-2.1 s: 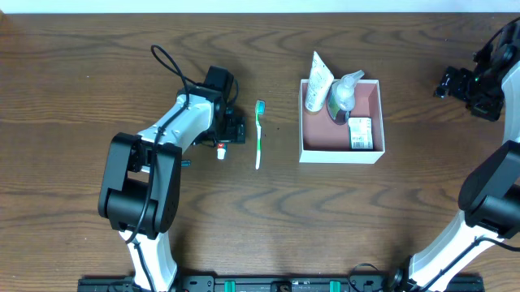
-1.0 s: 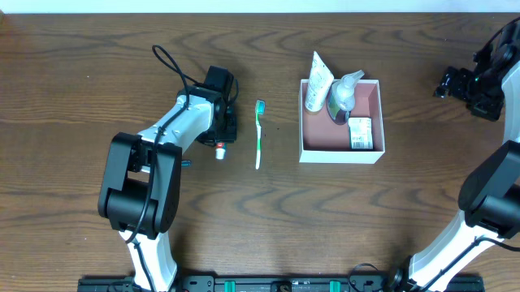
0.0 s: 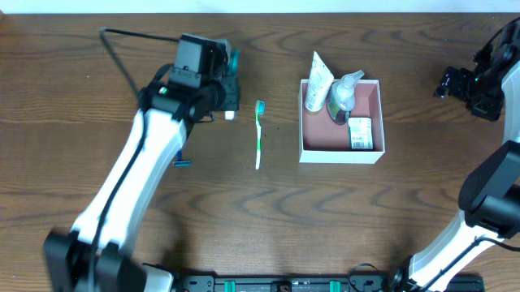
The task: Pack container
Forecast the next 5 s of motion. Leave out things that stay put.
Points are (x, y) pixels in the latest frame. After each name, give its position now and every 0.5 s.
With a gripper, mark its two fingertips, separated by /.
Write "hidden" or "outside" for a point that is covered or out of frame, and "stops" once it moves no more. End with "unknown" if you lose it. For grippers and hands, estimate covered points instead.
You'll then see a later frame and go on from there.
teal and white toothpaste tube: (232, 84) (310, 89) (340, 116) (337, 127) (334, 128) stops
green and white toothbrush: (259, 134) (259, 134) hidden hidden hidden (259, 134) (259, 134) (259, 134) (259, 134) (258, 134) (254, 122)
robot's left gripper: (230, 88)/(236, 88) (324, 98)/(330, 102) (337, 111)/(343, 117) (333, 111)/(339, 120) (269, 97)/(280, 105) (230, 117)/(241, 118) (239, 127)/(250, 128) (251, 134)/(262, 135) (250, 140)/(261, 141) (254, 142)/(258, 142) (253, 133)/(253, 133)

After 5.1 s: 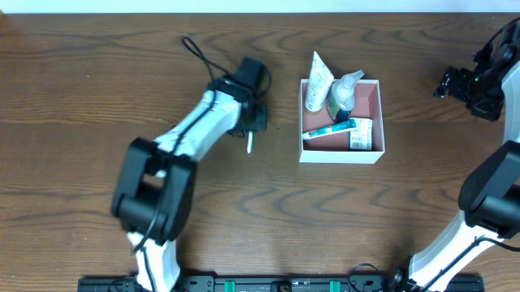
green and white toothbrush: (253, 118) (291, 59) (311, 86) (331, 113) (342, 140) stops
robot's left gripper: (250, 121)/(251, 121) (294, 74)/(295, 74) (336, 113)/(336, 114) (337, 117)/(338, 118) (334, 115)/(340, 123) (276, 100)/(284, 108) (152, 102)/(166, 101) (168, 133)/(176, 131) (171, 144)/(178, 142) (172, 150)/(179, 148) (174, 150)/(181, 148)

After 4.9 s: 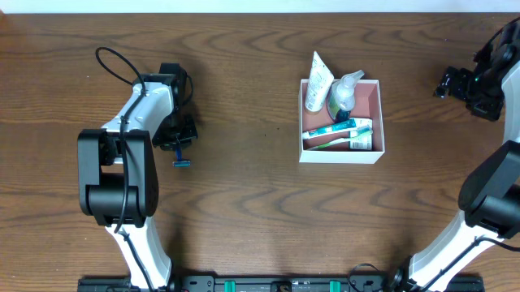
blue razor: (179, 148) (179, 148) (180, 131) (237, 81) (317, 90) (342, 123) (340, 136) stops
robot's left gripper: (174, 150)/(181, 148) (176, 150)/(180, 149) (177, 145)/(178, 145) (222, 57)/(223, 57) (348, 98)/(349, 99) (346, 115)/(347, 117) (331, 99)/(345, 124) (295, 98)/(318, 135) (281, 114)/(308, 147) (273, 104)/(309, 128) (208, 127)/(247, 137)

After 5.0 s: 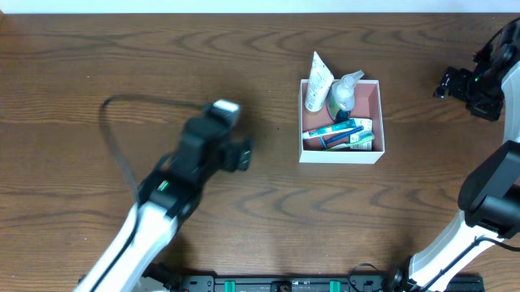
robot's left gripper: (208, 127)/(247, 137) (169, 160)/(207, 163) (152, 164)/(191, 164) (147, 164)/(187, 164) (142, 165)/(182, 163) stops
robot's right gripper: (435, 94)/(472, 111) (435, 94)/(472, 111) (435, 94)/(472, 111) (435, 94)/(472, 111) (435, 94)/(472, 111) (435, 94)/(472, 111) (435, 94)/(472, 111) (428, 74)/(472, 87) (377, 142)/(426, 138) (357, 161)/(401, 145) (357, 168)/(400, 154)

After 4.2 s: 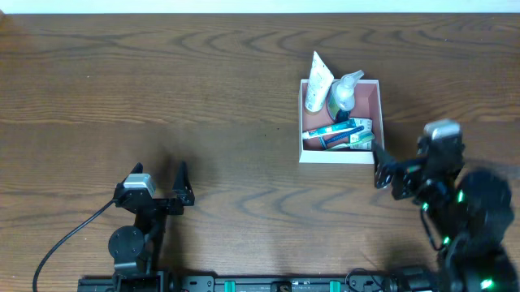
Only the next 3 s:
robot's right gripper: (372, 142)/(420, 131) (352, 167)/(394, 151) (363, 169)/(406, 158) stops

